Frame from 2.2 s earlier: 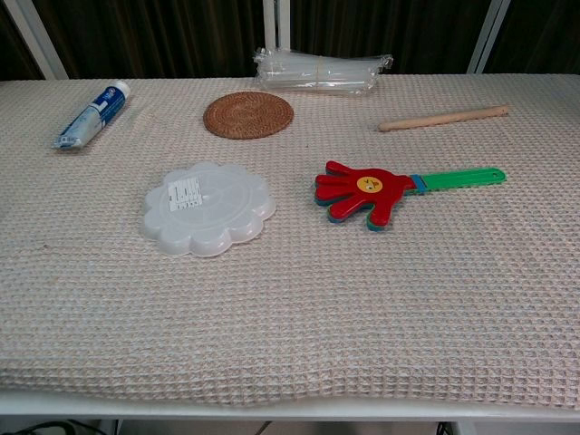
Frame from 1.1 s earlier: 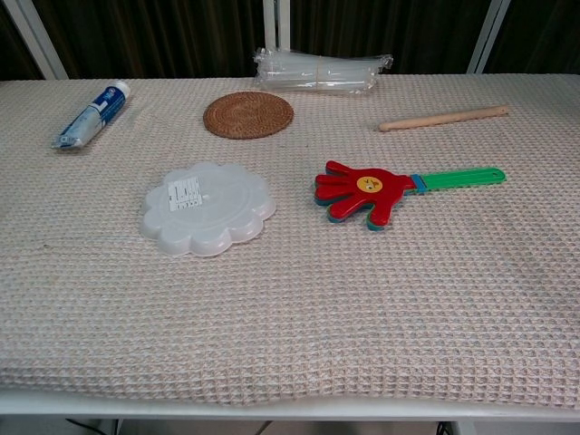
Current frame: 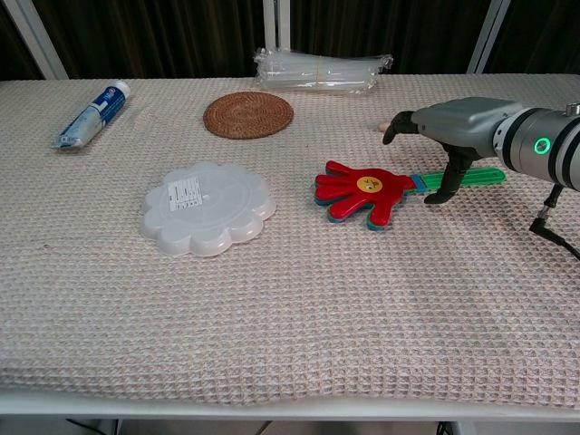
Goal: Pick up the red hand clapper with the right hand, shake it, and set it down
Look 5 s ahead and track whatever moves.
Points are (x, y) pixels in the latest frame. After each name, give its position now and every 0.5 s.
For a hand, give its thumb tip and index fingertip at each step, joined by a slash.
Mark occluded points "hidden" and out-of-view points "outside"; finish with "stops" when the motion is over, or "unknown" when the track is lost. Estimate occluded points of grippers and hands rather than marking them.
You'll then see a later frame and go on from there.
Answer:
red hand clapper with green handle: (401, 188) (401, 188) (401, 188) (399, 185) (381, 162) (382, 113) (436, 34) (502, 11) (475, 36) (447, 66) (525, 12)
right robot hand: (427, 200)/(385, 142) (413, 197)/(386, 161) (410, 196)/(391, 172) (409, 188)/(392, 170) (391, 165)/(379, 149) (391, 122)/(384, 101) (398, 65)/(396, 40) outside (447, 28)/(441, 18) (447, 64)/(437, 43) (471, 0)/(467, 0)

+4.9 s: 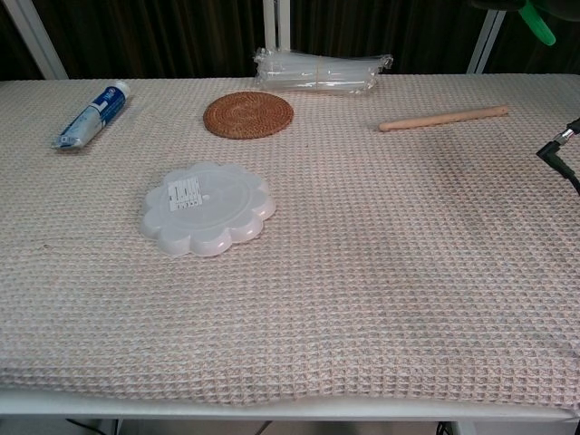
red hand clapper with green handle: (528, 13) (510, 9) (399, 9) (418, 34) hidden (481, 5) (417, 45) (420, 88) (414, 137) (415, 188) (418, 198)
right robot hand: (471, 0)/(467, 0) outside (420, 7)/(415, 0) (431, 38)/(420, 9) outside outside (433, 49)/(426, 29) (428, 98)/(423, 75) (421, 150)/(416, 126) (438, 190)/(423, 133) (460, 188)/(437, 82)

